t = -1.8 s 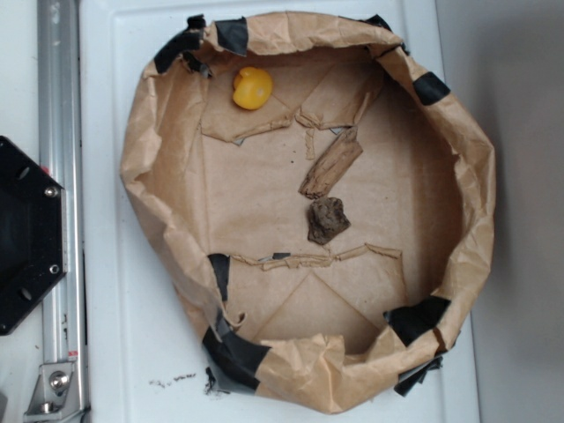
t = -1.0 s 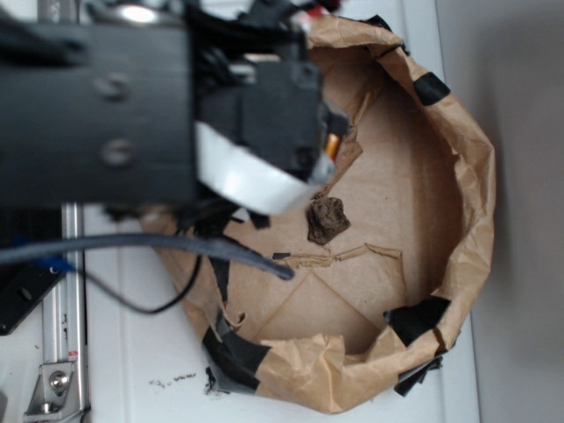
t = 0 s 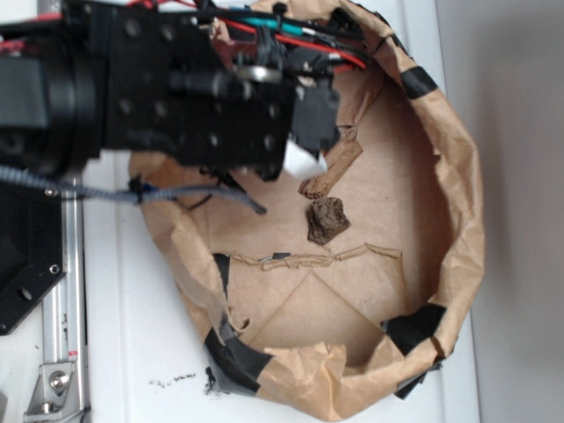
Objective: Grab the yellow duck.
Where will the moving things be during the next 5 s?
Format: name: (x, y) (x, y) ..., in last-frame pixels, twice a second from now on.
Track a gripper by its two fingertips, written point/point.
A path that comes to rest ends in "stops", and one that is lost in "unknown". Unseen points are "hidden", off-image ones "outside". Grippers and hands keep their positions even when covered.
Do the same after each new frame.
black robot gripper: (259, 62)/(241, 150) (250, 41)/(243, 119) (248, 37)/(243, 113) (252, 44)/(245, 119) (250, 51)/(243, 124) (243, 55)/(236, 126) (241, 59)/(234, 127) (241, 62)/(232, 126) (238, 69)/(229, 122) (235, 83)/(230, 113) (234, 91)/(230, 105)

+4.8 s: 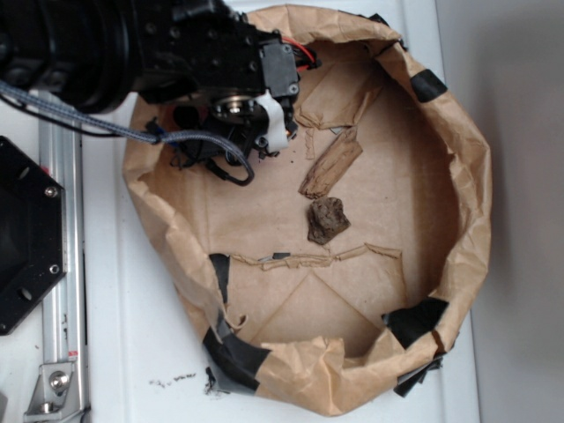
black robot gripper: (234, 92)/(231, 106) (238, 91)/(234, 106) (263, 99)/(259, 116) (265, 77)/(254, 126) (248, 46)/(226, 120) (240, 46)/(217, 115) (238, 51)/(215, 115) (241, 66)/(219, 120) (238, 76)/(222, 113) stops

